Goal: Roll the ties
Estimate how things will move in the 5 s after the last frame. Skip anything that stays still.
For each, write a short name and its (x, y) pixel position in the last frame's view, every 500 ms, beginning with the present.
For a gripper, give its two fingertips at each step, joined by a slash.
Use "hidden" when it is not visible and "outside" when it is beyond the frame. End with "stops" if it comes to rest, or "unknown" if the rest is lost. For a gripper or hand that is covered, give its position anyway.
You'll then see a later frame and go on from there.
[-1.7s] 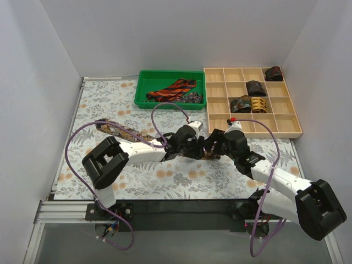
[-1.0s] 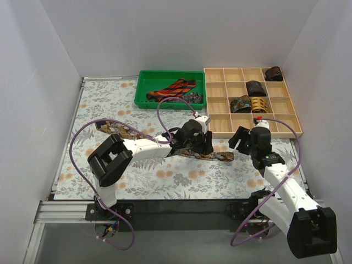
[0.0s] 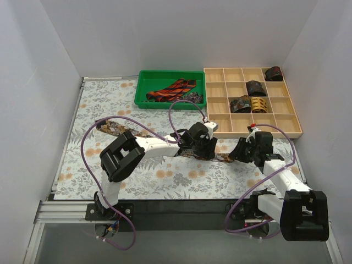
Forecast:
robot's left gripper: (212, 155)/(219, 154) (207, 154)/(213, 153) (202, 154)/(205, 154) (202, 147)/(206, 146) (202, 154)/(202, 154) (204, 155)/(204, 155) (202, 155)/(203, 155) (198, 145)/(200, 144) (189, 150)/(189, 149) stops
robot's right gripper: (230, 154)/(233, 155) (235, 158)/(235, 158) (234, 155)/(234, 155) (236, 155)/(236, 155) (236, 153)/(236, 153) (230, 151)/(230, 151) (238, 150)/(238, 150) (236, 149)/(236, 149) (226, 150)/(226, 150) (235, 150)/(235, 150) (232, 149)/(232, 149)

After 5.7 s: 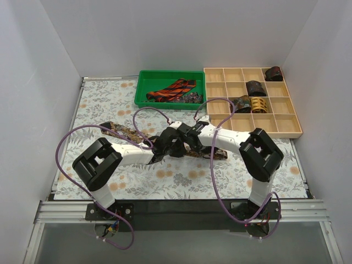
robot's left gripper: (190, 149)/(190, 149) (191, 149)/(191, 149) (193, 148)/(193, 148) (198, 148)/(198, 148) (206, 147)/(206, 147) (215, 154)/(215, 154) (217, 156)/(217, 156) (214, 159)/(216, 158) (214, 158)/(218, 157) (219, 153)/(220, 153) (218, 153)/(219, 153)
robot's right gripper: (216, 149)/(217, 149) (210, 151)/(212, 150) (211, 154)/(213, 154) (208, 151)/(213, 152) (209, 144)/(214, 144) (221, 145)/(222, 145) (219, 152)/(219, 152) (218, 153)/(218, 153) (227, 147)/(233, 148) (225, 152)/(232, 154) (224, 153)/(231, 155)

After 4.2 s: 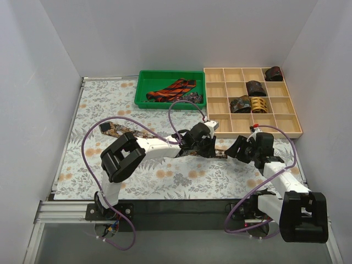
brown floral patterned tie: (158, 142) (158, 142) (159, 142) (161, 142) (167, 142) (171, 142) (173, 142) (170, 141) stops
robot's left gripper: (218, 154)/(220, 153) (218, 153)/(219, 153) (218, 152)/(219, 152) (217, 152)/(218, 151) (212, 151)/(216, 150) (181, 140)/(192, 135) (168, 149)/(179, 143) (164, 149)/(175, 143) (165, 149)/(173, 145) stops
robot's right gripper: (226, 152)/(232, 154) (224, 152)/(231, 155) (223, 152)/(228, 154) (222, 152)/(225, 153) (229, 153)/(229, 153) (240, 144)/(240, 144) (237, 144)/(237, 144) (225, 148)/(225, 148) (221, 143)/(221, 143) (217, 146)/(220, 144) (215, 145)/(219, 144)

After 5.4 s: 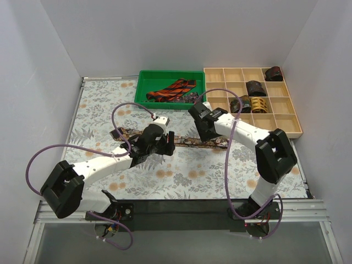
robot's left gripper: (169, 147)/(177, 142) (159, 132)/(170, 129) (147, 135)/(158, 132) (143, 136)/(155, 133) (142, 137)/(154, 133) (142, 136)/(153, 133) (149, 138)/(160, 134) (202, 136)/(212, 131) (216, 143)/(223, 140) (217, 142)/(220, 140) (216, 142)/(219, 141)
robot's right gripper: (209, 139)/(218, 136) (216, 149)/(226, 136) (219, 146)/(225, 133) (219, 150)/(223, 138) (218, 149)/(221, 140) (218, 147)/(220, 142) (214, 136)/(223, 123) (232, 133)/(244, 133) (230, 136)/(239, 138) (227, 141)/(233, 143) (223, 143)/(229, 145)

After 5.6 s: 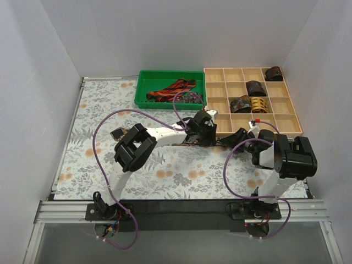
brown floral patterned tie: (168, 140) (168, 140) (182, 142) (181, 142) (179, 141) (177, 141) (176, 142) (172, 141) (174, 141) stops
robot's left gripper: (217, 142)/(220, 141) (215, 143)/(220, 141) (185, 135)/(194, 131) (146, 135)/(155, 132) (139, 139)/(148, 136) (145, 143)/(152, 139) (141, 140)/(148, 136) (141, 139)/(148, 136) (141, 139)/(148, 136) (143, 140)/(150, 136) (182, 135)/(189, 131)
robot's right gripper: (221, 140)/(224, 142) (223, 142)/(223, 142) (234, 139)/(234, 139) (235, 139)/(235, 139) (226, 141)/(226, 141) (224, 140)/(224, 140) (230, 138)/(230, 138) (221, 141)/(221, 141) (214, 144)/(219, 139) (202, 140)/(210, 134) (217, 136)/(234, 136)

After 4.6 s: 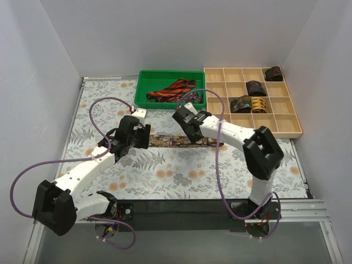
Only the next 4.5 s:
brown floral patterned tie: (175, 141) (175, 141) (175, 141) (175, 141) (175, 141) (175, 141) (178, 141) (184, 142) (192, 144) (192, 144)
robot's left gripper: (145, 140)/(152, 136) (192, 137)/(199, 133) (211, 139)/(217, 136) (212, 140)/(215, 139) (211, 142)/(213, 141) (211, 142)/(213, 141) (212, 142)/(215, 140) (186, 135)/(194, 131) (146, 132)/(155, 128) (139, 137)/(147, 133)
robot's right gripper: (200, 137)/(210, 131) (218, 139)/(234, 140) (220, 139)/(231, 142) (217, 142)/(226, 145) (215, 139)/(222, 142) (215, 139)/(219, 141) (217, 143)/(218, 143) (228, 140)/(228, 140) (241, 138)/(241, 138) (232, 141)/(232, 141)

